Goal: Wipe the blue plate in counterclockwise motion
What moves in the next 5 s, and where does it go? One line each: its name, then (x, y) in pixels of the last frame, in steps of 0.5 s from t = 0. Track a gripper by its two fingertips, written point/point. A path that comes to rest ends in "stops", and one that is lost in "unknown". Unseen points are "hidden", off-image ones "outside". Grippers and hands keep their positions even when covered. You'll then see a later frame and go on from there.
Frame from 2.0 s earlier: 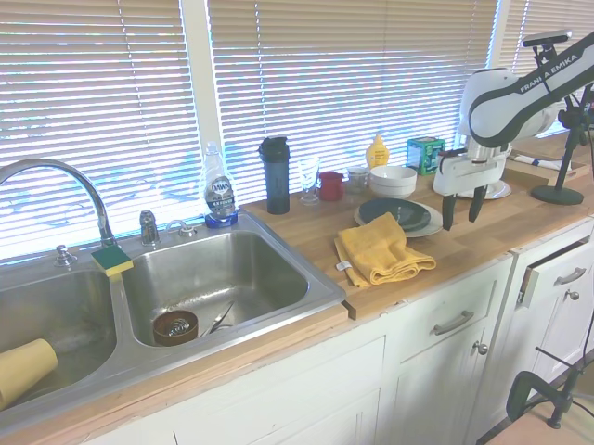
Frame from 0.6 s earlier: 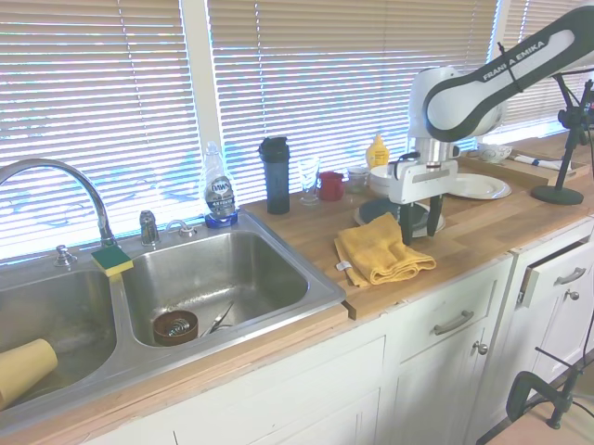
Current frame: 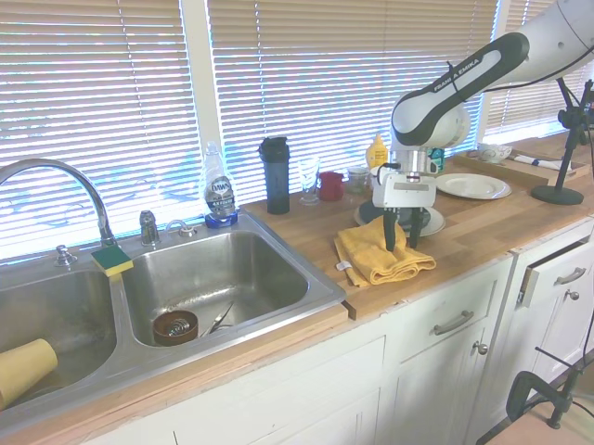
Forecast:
yellow towel: (381, 252) (379, 253) (378, 254) (375, 254) (373, 254) (371, 253) (376, 243) (389, 221) (397, 198) (392, 196) (392, 207)
gripper: (413, 244)/(393, 247) (406, 252)/(387, 256) (401, 252)/(383, 256) (397, 252)/(382, 255) (391, 253)/(382, 255) (384, 254)/(384, 254) (386, 232)/(386, 232) (401, 204)/(401, 204) (406, 170)/(406, 170) (395, 175)/(395, 175) (396, 191)/(396, 191)

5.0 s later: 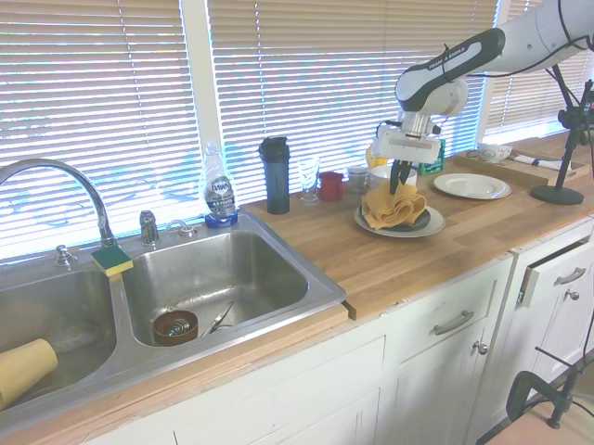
yellow towel: (392, 207) (392, 209) (382, 204) (384, 213) (393, 216) (396, 213) (391, 211) (380, 211) (385, 215) (395, 216) (398, 212)
gripper: (396, 191)/(396, 191) (396, 197)/(396, 197) (377, 191)/(377, 191) (382, 210)/(382, 210) (405, 218)/(405, 218) (413, 216)/(413, 216) (399, 210)/(399, 210) (380, 209)/(380, 209) (396, 218)/(396, 218) (410, 219)/(410, 219) (411, 212)/(411, 212)

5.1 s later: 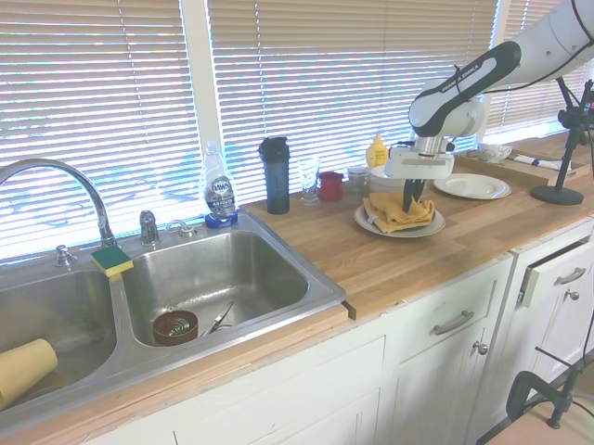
yellow towel: (399, 211) (399, 195) (395, 174) (377, 167) (353, 169) (328, 171) (315, 184) (310, 206) (310, 214) (311, 219) (312, 224)
gripper: (409, 209)/(409, 209) (406, 180)/(405, 180) (397, 149)/(397, 149) (383, 135)/(383, 135) (358, 132)/(358, 132) (329, 137)/(329, 137) (310, 164)/(310, 164) (307, 183)/(307, 183) (308, 200)/(308, 200) stops

